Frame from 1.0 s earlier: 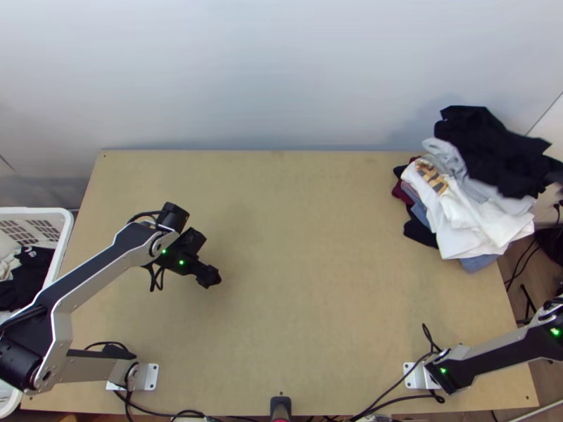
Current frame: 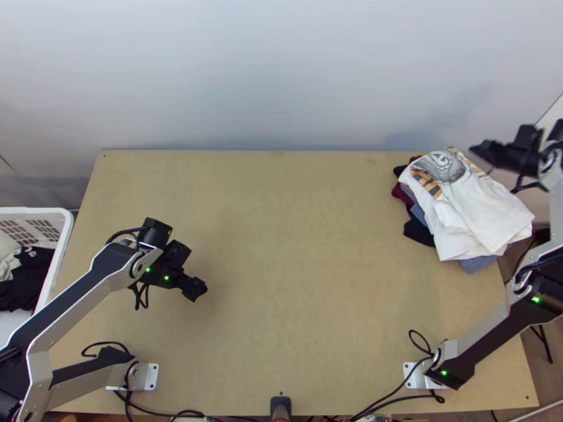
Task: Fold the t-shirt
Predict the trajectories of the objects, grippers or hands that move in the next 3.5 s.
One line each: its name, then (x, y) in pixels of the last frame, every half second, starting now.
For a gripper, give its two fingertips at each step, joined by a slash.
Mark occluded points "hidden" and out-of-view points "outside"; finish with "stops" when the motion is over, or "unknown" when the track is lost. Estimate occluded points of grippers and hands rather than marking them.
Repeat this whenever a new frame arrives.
robot's left gripper: (186, 279)/(208, 293) (180, 272)/(202, 285) (165, 252)/(189, 263) (152, 246)/(179, 258) (138, 249)/(169, 261) (128, 255)/(161, 264) stops
robot's right gripper: (466, 146)/(466, 146) (443, 158)/(451, 160) (408, 194)/(439, 193) (418, 221)/(457, 219) (422, 246)/(463, 243) (417, 253)/(456, 249) stops

